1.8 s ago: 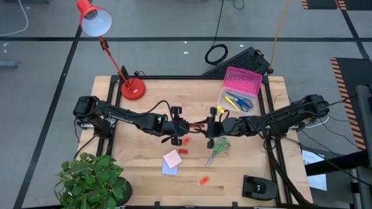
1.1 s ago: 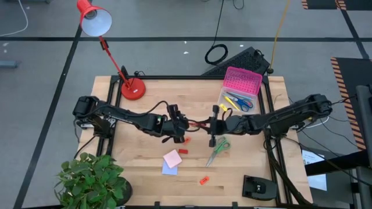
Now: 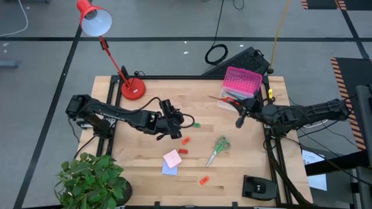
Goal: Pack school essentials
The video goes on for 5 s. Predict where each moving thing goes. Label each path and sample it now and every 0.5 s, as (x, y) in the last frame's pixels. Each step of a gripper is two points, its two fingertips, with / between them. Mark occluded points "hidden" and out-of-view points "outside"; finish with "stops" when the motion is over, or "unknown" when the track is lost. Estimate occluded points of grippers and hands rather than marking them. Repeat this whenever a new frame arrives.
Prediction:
red-handled scissors: (224, 100) (233, 99) (239, 98) (237, 102) (237, 97) (235, 100) (234, 102) (234, 105) stops
robot's left gripper: (180, 109)/(183, 118) (182, 107)/(186, 115) (185, 106)/(187, 115) (188, 106)/(190, 115) stops
robot's right gripper: (231, 101)/(231, 100) (236, 100)/(237, 99) (240, 100)/(240, 100) (241, 102)/(242, 102) (244, 98)/(245, 98) (240, 99)/(241, 99) (238, 101)/(239, 101) (238, 101)/(242, 99) (234, 108)/(236, 106) (234, 113)/(234, 113) (241, 116)/(241, 116)

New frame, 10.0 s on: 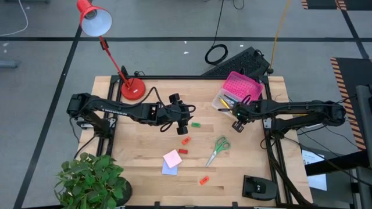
robot's left gripper: (191, 106)/(193, 115) (191, 106)/(193, 115) (191, 106)/(193, 115) (191, 106)/(193, 115) (191, 106)/(193, 115) (192, 106)/(194, 116) (194, 107)/(196, 116) (193, 107)/(196, 116) (195, 119)/(196, 129) (192, 119)/(194, 129) (192, 120)/(193, 129)
robot's right gripper: (239, 118)/(239, 118) (239, 117)/(239, 117) (236, 117)/(236, 117) (234, 117)/(234, 117) (232, 118)/(232, 118) (232, 116)/(232, 116) (234, 115)/(234, 115) (234, 112)/(234, 112) (230, 125)/(230, 125) (223, 144)/(221, 138) (225, 147)/(222, 140)

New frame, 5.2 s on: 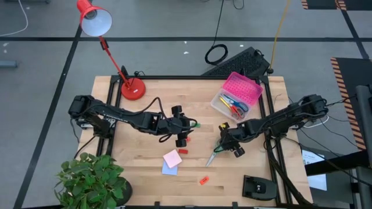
green-handled scissors: (218, 150) (217, 150) (217, 148) (217, 140) (221, 124) (228, 113) (233, 104) stops
robot's right gripper: (225, 147)/(221, 141) (224, 146)/(223, 143) (223, 144)/(222, 141) (224, 140)/(223, 137) (229, 125)/(229, 122) (234, 112)/(235, 109) (238, 108)/(240, 106) (239, 108)/(242, 106) (241, 108)/(243, 106) (241, 109)/(244, 105) (235, 109)/(239, 105)

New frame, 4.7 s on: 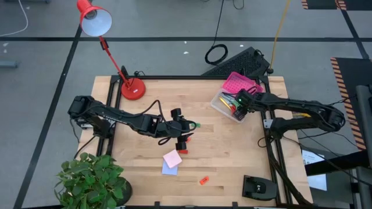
red eraser: (183, 152) hidden hidden hidden hidden (183, 152) (183, 150) (184, 148) (188, 138) (191, 121) (190, 118)
robot's left gripper: (192, 123)/(193, 133) (191, 123)/(193, 133) (186, 141)/(187, 151) (185, 147)/(185, 156) (185, 147)/(184, 156) (183, 147)/(183, 154) (182, 149)/(182, 153) (184, 147)/(184, 151) (188, 136)/(188, 140) (191, 120)/(191, 124) (190, 115)/(190, 119)
robot's right gripper: (240, 108)/(245, 104) (229, 111)/(232, 106) (224, 125)/(224, 118) (219, 133)/(218, 126) (218, 131)/(218, 124) (218, 131)/(217, 123) (218, 131)/(217, 123) (218, 131)/(217, 123) (214, 133)/(213, 125) (204, 122)/(206, 114) (203, 118)/(204, 113)

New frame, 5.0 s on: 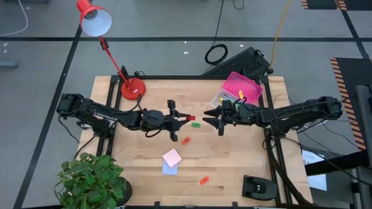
red eraser: (190, 118) (190, 117) (189, 117) (189, 116) (188, 115) (188, 114) (188, 114) (193, 111) (209, 113) (223, 107) (222, 105)
robot's left gripper: (190, 115)/(190, 119) (189, 115)/(189, 118) (189, 115)/(189, 118) (188, 113)/(189, 117) (188, 112)/(188, 116) (187, 113)/(188, 116) (187, 112)/(188, 117) (184, 106)/(187, 119) (185, 111)/(188, 121) stops
robot's right gripper: (203, 118)/(204, 113) (196, 118)/(197, 113) (193, 117)/(194, 113) (193, 115)/(194, 111) (190, 115)/(191, 112) (189, 116)/(189, 114) (189, 115)/(189, 114) (195, 112)/(195, 111) (210, 113)/(210, 112) (223, 108)/(223, 107) (223, 106)/(223, 105)

